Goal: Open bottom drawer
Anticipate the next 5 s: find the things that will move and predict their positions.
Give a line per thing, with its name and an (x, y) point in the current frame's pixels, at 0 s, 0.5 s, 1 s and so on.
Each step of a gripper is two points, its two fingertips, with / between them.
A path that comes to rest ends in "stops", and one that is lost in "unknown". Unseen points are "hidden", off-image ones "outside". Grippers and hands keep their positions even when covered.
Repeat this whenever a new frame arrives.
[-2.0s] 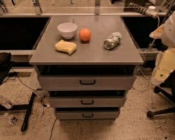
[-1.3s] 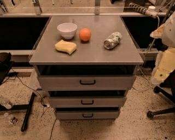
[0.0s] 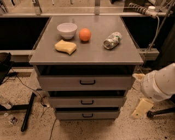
white gripper with yellow fingers: (133, 75)/(132, 117) (131, 80)/(128, 121) (129, 84)/(126, 123) (126, 90)/(123, 126) (124, 94)/(121, 127) (122, 97)/(120, 127) (121, 98)/(119, 128) (120, 101)/(118, 128) (119, 105)/(118, 130) (118, 108)/(118, 134) (117, 110)/(117, 137)

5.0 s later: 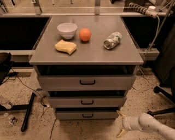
white gripper with yellow fingers: (117, 110)/(117, 137) (116, 110)/(116, 137) (112, 110)/(113, 136) (109, 110)/(110, 134) (107, 108)/(107, 131) (106, 107)/(106, 129) (106, 107)/(105, 127) (107, 107)/(105, 125) (106, 109)/(104, 121) (104, 111)/(104, 118) (104, 112)/(104, 119)

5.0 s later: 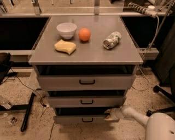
grey drawer with black handle: (87, 115) (87, 115) (87, 115) (87, 117) (87, 119) (88, 120) (88, 120) (88, 120) (88, 120) (88, 121) (88, 123)
white gripper with yellow fingers: (104, 112)/(104, 119) (104, 112)/(104, 119) (105, 112)/(104, 119) (106, 115)/(105, 123) (106, 119)/(106, 125) (107, 121)/(107, 127) (107, 121)/(107, 127) (107, 121)/(107, 128) (108, 120)/(107, 134) (110, 121)/(110, 139) (111, 125)/(110, 139)

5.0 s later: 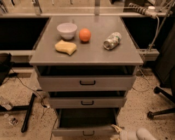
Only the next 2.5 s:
grey drawer with black handle: (88, 123) (87, 125) (87, 127) stops
white gripper with yellow fingers: (111, 125)/(110, 139) (110, 131)/(110, 136) (111, 133)/(111, 139) (111, 133)/(111, 139) (111, 132)/(112, 139) (112, 130)/(112, 139)

